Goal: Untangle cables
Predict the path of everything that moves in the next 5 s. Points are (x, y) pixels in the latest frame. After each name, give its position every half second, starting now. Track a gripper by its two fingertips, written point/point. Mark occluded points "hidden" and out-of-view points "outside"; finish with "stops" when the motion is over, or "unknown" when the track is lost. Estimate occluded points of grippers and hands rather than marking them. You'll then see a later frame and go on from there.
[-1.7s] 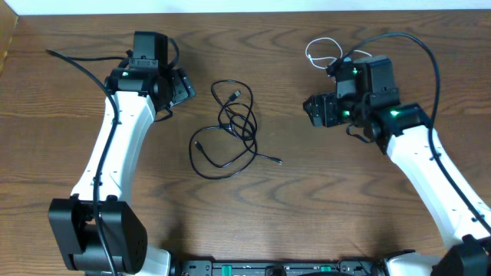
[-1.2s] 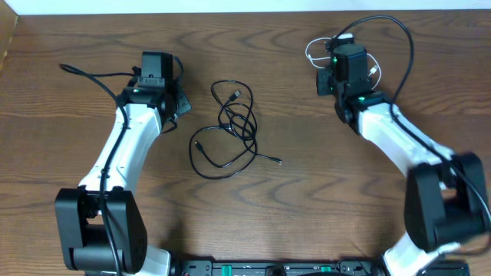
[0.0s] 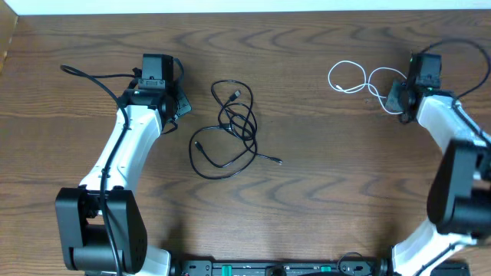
long black cable: (236, 133) (237, 133) (237, 132) (238, 130) (237, 118) (237, 107) (236, 104) (236, 109) (265, 128) (272, 128) (277, 126)
short black cable: (224, 132) (225, 131) (226, 130) (227, 127) (228, 118) (230, 109) (229, 109) (228, 117) (239, 140) (247, 137) (252, 138)
robot's left gripper: (170, 109)/(176, 106) (200, 123)/(209, 119) (232, 128)/(242, 126) (233, 129)/(237, 128) (235, 108)/(237, 107) (227, 84)/(229, 84) (232, 87)/(234, 87) (237, 93)/(239, 93) (196, 92)/(198, 92) (214, 107)/(223, 107) (228, 120)/(243, 119)
robot's right gripper: (402, 95)/(407, 96) (356, 75)/(383, 78) (335, 88)/(357, 89) (331, 91)/(353, 92) (325, 96)/(349, 96) (286, 96)/(309, 90) (247, 101)/(266, 89) (237, 95)/(257, 85) (289, 96)/(317, 92) (295, 105)/(320, 106) (308, 147)/(343, 149)

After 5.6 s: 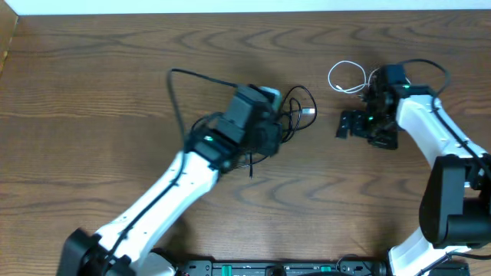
robot's left gripper: (269, 126)/(287, 133) (290, 132)/(291, 132) (287, 105)/(289, 105) (282, 106)/(283, 107) (282, 106)/(284, 106) (280, 95)/(281, 96) (285, 117)/(286, 117) (284, 144)/(302, 153) (276, 119)/(299, 131) (208, 102)/(233, 102) (188, 102)/(212, 99)
robot's right gripper: (338, 134)/(372, 144) (340, 134)/(373, 143) (332, 133)/(365, 142) (317, 125)/(344, 133) (305, 122)/(330, 127) (306, 123)/(332, 128) (310, 125)/(338, 130) (311, 125)/(338, 130) (311, 124)/(340, 129) (298, 103)/(306, 108) (291, 109)/(299, 117)

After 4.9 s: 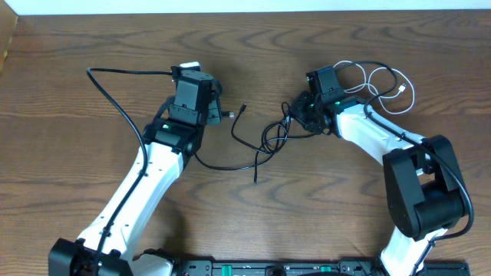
long black cable: (275, 135) (274, 136) (272, 137) (270, 140) (270, 141) (280, 130) (297, 107) (291, 111) (289, 113) (296, 112) (295, 113)
short black cable: (244, 141) (244, 142) (244, 143) (244, 144) (245, 144) (252, 142) (265, 138) (266, 148) (268, 150) (272, 150) (272, 151)
robot's left gripper: (187, 101)/(212, 97) (190, 106)/(214, 104) (191, 106)/(214, 103) (191, 106)/(214, 103) (191, 106)/(214, 103) (191, 106)/(214, 103) (201, 104)/(224, 102) (257, 105)/(274, 113) (264, 127)/(275, 134) (271, 131)/(281, 139) (283, 141)/(293, 147)
robot's right gripper: (290, 110)/(298, 117) (286, 114)/(293, 121) (286, 115)/(292, 122) (288, 113)/(292, 118) (287, 112)/(287, 112) (292, 51)/(292, 51) (335, 31)/(336, 31) (318, 25)/(318, 24) (316, 28)/(316, 28) stops

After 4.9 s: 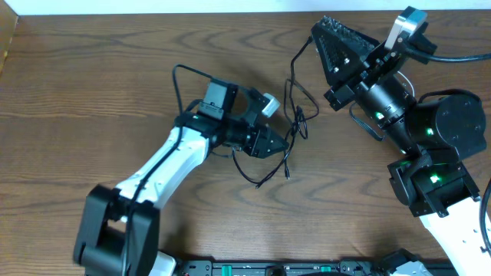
long black cable: (295, 113) (295, 111) (282, 95) (282, 89) (296, 104) (299, 122) (298, 127) (293, 130) (287, 134) (283, 132) (279, 131)
short black cable: (272, 151) (270, 150) (258, 135) (258, 127) (259, 137) (282, 157) (283, 161) (277, 158) (271, 156) stops
robot's left gripper: (280, 139)/(290, 146) (288, 143)/(289, 144) (212, 135)/(212, 135) (167, 139)/(168, 138) (125, 160)/(126, 159) (120, 160)/(120, 159) (113, 156)/(114, 155) (131, 134)/(131, 133) (185, 125)/(186, 124) (190, 120)/(191, 120) (208, 125)/(210, 125)
robot's right gripper: (315, 28)/(316, 28) (315, 29)/(315, 29) (388, 14)/(388, 14) (438, 17)/(438, 17) outside outside outside (487, 66)/(487, 66) (388, 78)/(389, 78) (319, 108)/(320, 108) (299, 126)/(305, 126)

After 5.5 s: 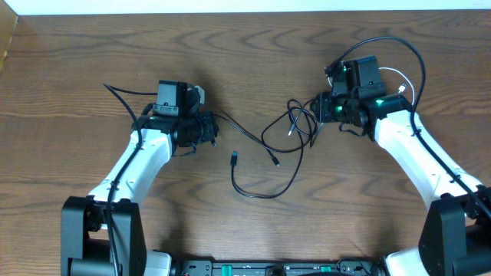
long black cable: (275, 129) (281, 126) (291, 125) (305, 126) (287, 124) (275, 137) (272, 147) (272, 147) (272, 147) (272, 147) (265, 146)
short black cable: (271, 156) (271, 156) (277, 157) (292, 157) (274, 151) (260, 157) (255, 163) (255, 163) (255, 163) (255, 163) (253, 158)
robot's left gripper: (217, 129)/(219, 128) (212, 129)/(213, 128) (217, 126)/(218, 126) (211, 126)/(213, 125) (172, 131)/(173, 131) (150, 141)/(151, 140) (179, 119)/(197, 112) (261, 124)/(276, 127) (275, 133)/(290, 138) (283, 134)/(291, 137) (288, 119)/(289, 120)
robot's right gripper: (311, 106)/(320, 106) (321, 120)/(339, 121) (329, 99)/(329, 99) (354, 110)/(354, 110) (325, 87)/(325, 87) (338, 139)/(338, 139) (327, 147)/(343, 150) (324, 149)/(347, 153) (325, 148)/(347, 152) (325, 148)/(347, 152) (316, 140)/(339, 143)

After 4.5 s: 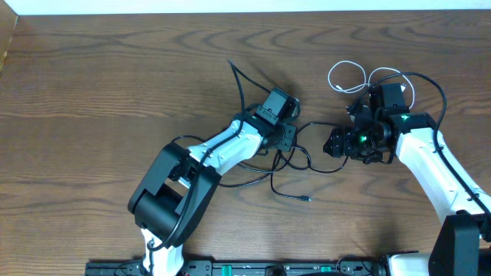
long black cable: (272, 147) (265, 146) (272, 123) (269, 108) (266, 93) (244, 79) (178, 92) (152, 97) (188, 91) (223, 86) (267, 95)
short black cable: (255, 163) (253, 158) (261, 125) (267, 126) (273, 128) (285, 134) (280, 151) (278, 162) stops
robot's left gripper: (283, 134)/(291, 137) (288, 119)/(289, 120) (287, 91)/(289, 91) (284, 84)/(286, 85) (282, 79)/(284, 80) (222, 27)/(224, 28) (123, 21)/(125, 20) (148, 20)/(151, 20) (196, 17)/(198, 17) outside (279, 34)/(281, 34)
robot's right gripper: (325, 148)/(347, 152) (316, 140)/(339, 143) (301, 116)/(324, 115) (285, 113)/(306, 110) (277, 109)/(302, 104) (285, 112)/(317, 110) (310, 118)/(345, 118) (285, 119)/(314, 117) (308, 113)/(333, 117) (308, 113)/(333, 117) (331, 111)/(353, 118)

